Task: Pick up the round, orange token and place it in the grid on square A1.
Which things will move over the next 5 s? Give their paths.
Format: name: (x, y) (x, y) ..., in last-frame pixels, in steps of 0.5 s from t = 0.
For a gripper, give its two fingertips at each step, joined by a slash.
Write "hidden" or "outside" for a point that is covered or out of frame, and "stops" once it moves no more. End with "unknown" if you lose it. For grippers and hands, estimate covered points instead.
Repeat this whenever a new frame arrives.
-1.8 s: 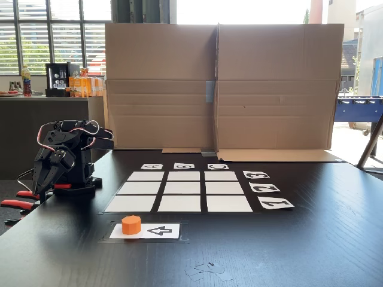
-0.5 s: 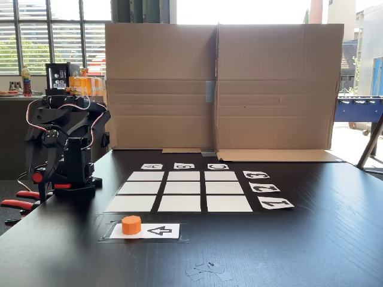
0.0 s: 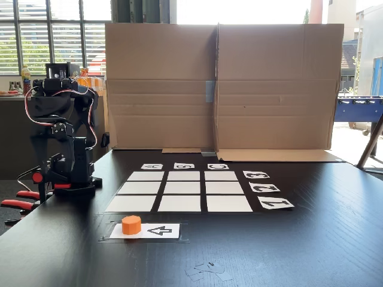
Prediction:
orange token: (131, 225) (131, 225) (131, 225) (131, 225) (131, 225) (131, 225) (131, 225) (131, 225) (129, 225) (123, 219) (109, 185)
black robot gripper: (44, 173)/(68, 172) (67, 190)/(100, 185) (89, 204)/(126, 197) (104, 215)/(142, 206) (111, 224)/(149, 213) (114, 230)/(151, 219) (114, 232)/(151, 222) (115, 233)/(149, 225) (115, 233)/(143, 227) (112, 226)/(135, 222) (98, 192)/(121, 187)

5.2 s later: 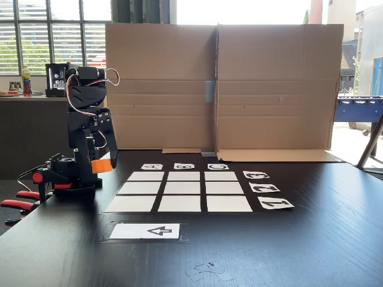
orange token: (102, 166) (115, 167) (118, 178) (122, 188) (125, 199) (127, 199) stops
black robot gripper: (91, 174)/(114, 169) (105, 173)/(125, 168) (110, 183)/(128, 179) (114, 194)/(131, 189) (118, 204)/(135, 200) (120, 205)/(137, 200) (121, 205)/(138, 200) (120, 201)/(142, 194) (119, 196)/(148, 186) (83, 161)/(117, 151) (47, 130)/(82, 122)

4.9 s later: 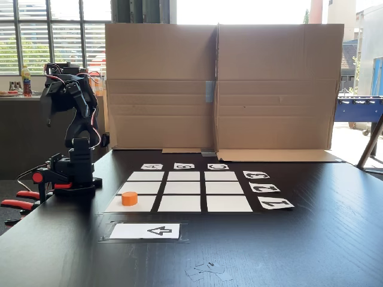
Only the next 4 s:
black robot gripper: (48, 127)/(86, 118) (41, 144)/(67, 139) (33, 161)/(49, 159) (27, 178)/(34, 179) (30, 191)/(32, 192) stops

